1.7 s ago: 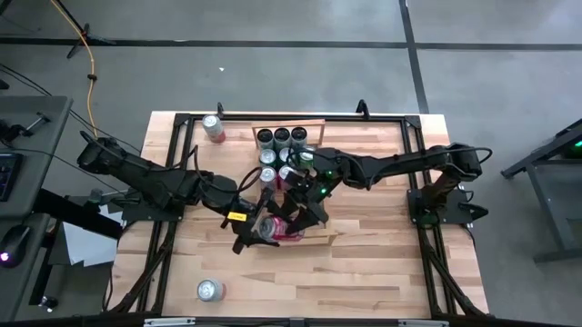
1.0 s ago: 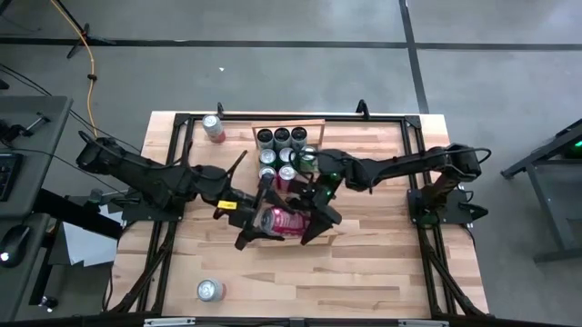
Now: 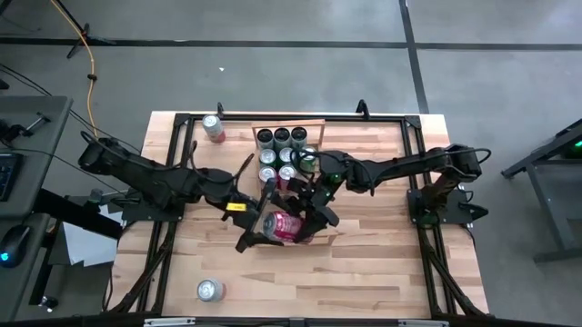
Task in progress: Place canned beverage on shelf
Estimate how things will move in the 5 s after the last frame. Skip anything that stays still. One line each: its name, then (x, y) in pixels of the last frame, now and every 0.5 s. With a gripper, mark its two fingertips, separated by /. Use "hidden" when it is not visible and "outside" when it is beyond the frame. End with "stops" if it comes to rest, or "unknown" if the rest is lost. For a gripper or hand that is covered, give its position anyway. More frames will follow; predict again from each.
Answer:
pink soda can: (286, 227) (299, 213) (318, 188) (314, 156) (288, 162) (281, 167) (277, 163) (277, 164) (283, 171) (288, 172) (288, 174)
robot's left gripper: (298, 218)/(285, 245) (281, 197)/(272, 228) (252, 170)/(255, 196) (263, 156)/(270, 178) (290, 147)/(295, 172) (289, 151)/(292, 170) (288, 148)/(292, 166) (282, 146)/(287, 163) (296, 158)/(296, 177) (302, 163)/(302, 182) (303, 162)/(302, 181)
robot's right gripper: (295, 240)/(282, 234) (304, 234)/(292, 228) (322, 199)/(321, 185) (312, 166)/(313, 157) (281, 176)/(284, 161) (277, 180)/(279, 163) (277, 182)/(280, 164) (292, 185)/(295, 165) (289, 188)/(290, 167) (289, 190)/(289, 169) (290, 191)/(289, 173)

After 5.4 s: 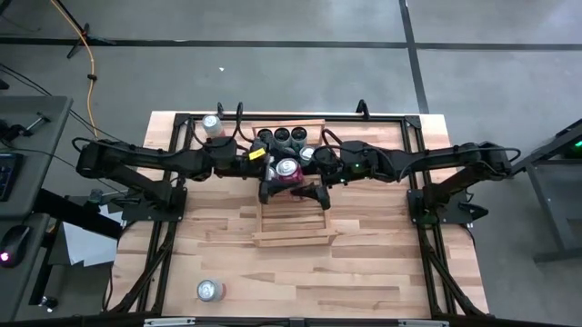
pink soda can: (289, 175) (316, 180) (320, 180) (310, 178) stops
robot's left gripper: (301, 156)/(301, 181) (272, 153)/(273, 176) (257, 142)/(261, 157) stops
robot's right gripper: (291, 191)/(291, 175) (321, 196)/(324, 183) (318, 189)/(323, 176) (307, 187)/(313, 175) (300, 189)/(306, 177) (301, 191)/(308, 178) (301, 193)/(307, 178) (305, 187)/(312, 173) (301, 182)/(308, 168) (294, 181)/(301, 165) (287, 177)/(293, 161)

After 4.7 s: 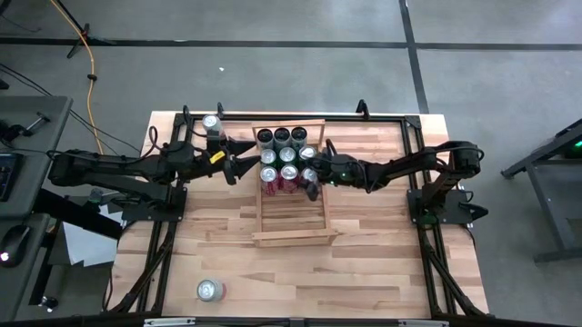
robot's left gripper: (257, 143)/(261, 157) (256, 143)/(262, 159) (256, 147)/(263, 165) (255, 153)/(262, 167) (255, 155)/(262, 168) (240, 139)/(241, 155) (232, 133)/(234, 150) (232, 132)/(234, 149) (202, 112)/(222, 114) (194, 120)/(214, 115) (201, 118)/(220, 115)
robot's right gripper: (292, 180)/(299, 163) (293, 175)/(299, 158) (330, 198)/(331, 196) (320, 188)/(321, 188) (315, 186)/(315, 186) (317, 180)/(317, 180) (330, 156)/(330, 155) (331, 153)/(332, 140) (330, 143)/(333, 133) (328, 147)/(332, 138) (328, 147)/(331, 138)

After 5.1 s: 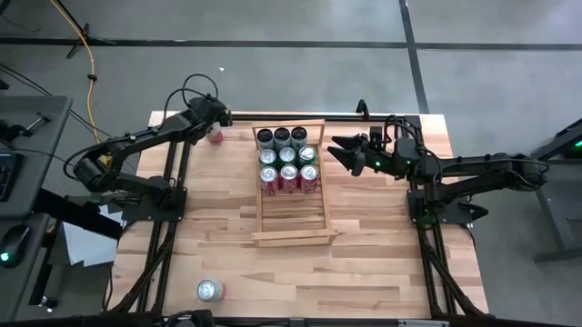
silver and pink can: (212, 129) (212, 130) (213, 130) (213, 130) (215, 127) (222, 131) (248, 166) (261, 180) (264, 181) (261, 179) (260, 178)
robot's left gripper: (200, 118)/(220, 116) (202, 116)/(221, 113) (195, 115)/(215, 113) (199, 122)/(218, 121) (202, 126)/(220, 125) (209, 117)/(224, 119) (234, 137)/(240, 148) (267, 186)/(268, 206) (262, 170)/(266, 189) (257, 167)/(261, 185) (256, 166)/(260, 185)
robot's right gripper: (328, 147)/(331, 138) (328, 147)/(331, 138) (328, 145)/(333, 137) (328, 145)/(333, 137) (328, 145)/(332, 138) (326, 150)/(332, 144) (326, 150)/(332, 143) (326, 149)/(332, 144) (328, 169)/(325, 156) (302, 194)/(302, 170) (299, 193)/(300, 169)

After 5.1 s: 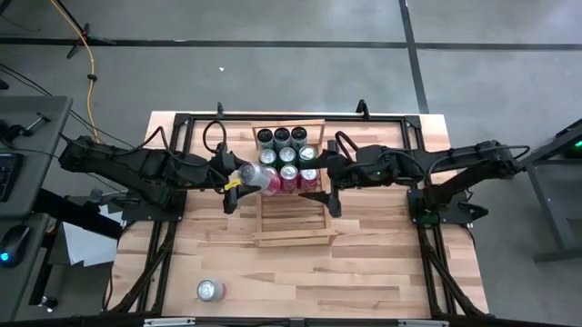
silver and pink can: (260, 178) (259, 178) (258, 177) (257, 177) (256, 176) (256, 175) (256, 175) (256, 175) (259, 185) (266, 200) (270, 206)
robot's left gripper: (256, 166)/(260, 185) (257, 169)/(260, 187) (256, 168)/(260, 187) (253, 166)/(257, 183) (252, 164)/(257, 181) (251, 162)/(255, 179) (251, 162)/(255, 179) (251, 161)/(255, 179) (261, 170)/(265, 189) (268, 195)/(272, 212) (268, 193)/(272, 209)

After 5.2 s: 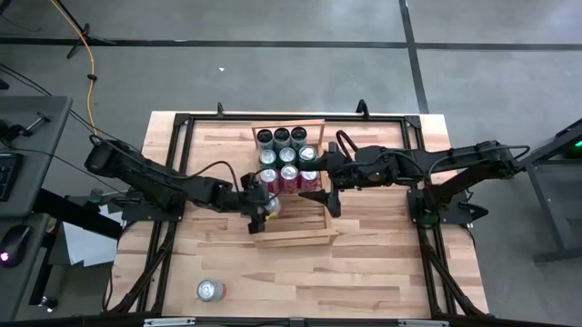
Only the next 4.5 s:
robot's left gripper: (271, 195)/(274, 212) (271, 197)/(273, 214) (274, 196)/(277, 214) (275, 196)/(277, 216) (275, 184)/(276, 206) (245, 154)/(254, 173) (235, 160)/(238, 178) (235, 159)/(238, 178) (235, 157)/(238, 176) (233, 154)/(238, 172)
robot's right gripper: (299, 193)/(301, 170) (300, 193)/(301, 170) (300, 193)/(301, 170) (300, 193)/(301, 171) (299, 193)/(301, 170) (298, 191)/(301, 172) (297, 189)/(301, 171) (290, 177)/(299, 169) (288, 218)/(289, 217) (283, 218)/(283, 218)

